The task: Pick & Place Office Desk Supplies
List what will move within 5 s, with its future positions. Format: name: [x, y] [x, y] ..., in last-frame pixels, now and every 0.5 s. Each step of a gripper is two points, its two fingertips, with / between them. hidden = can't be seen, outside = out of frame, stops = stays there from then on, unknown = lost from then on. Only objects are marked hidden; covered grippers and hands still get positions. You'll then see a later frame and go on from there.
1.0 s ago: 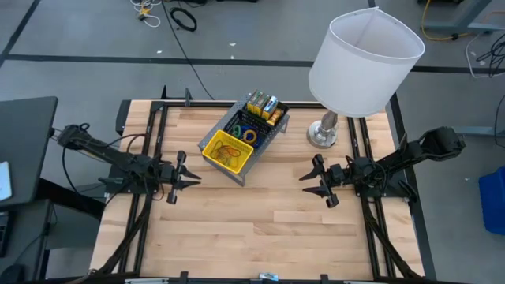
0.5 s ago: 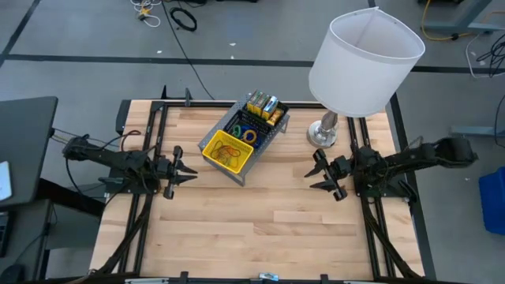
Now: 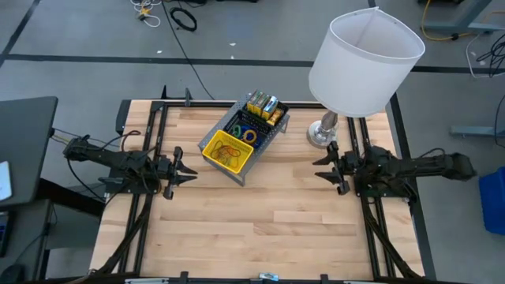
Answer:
robot's left gripper: [199, 174]/[198, 177] [198, 173]/[198, 177] [198, 172]/[197, 175] [193, 186]/[191, 189] [191, 188]/[189, 191] [190, 189]/[188, 193] [197, 173]/[196, 177] stops
robot's right gripper: [314, 173]/[312, 163] [323, 186]/[319, 176] [330, 201]/[326, 195] [326, 196]/[324, 193] [325, 195]/[325, 194] [324, 191]/[323, 191] stops

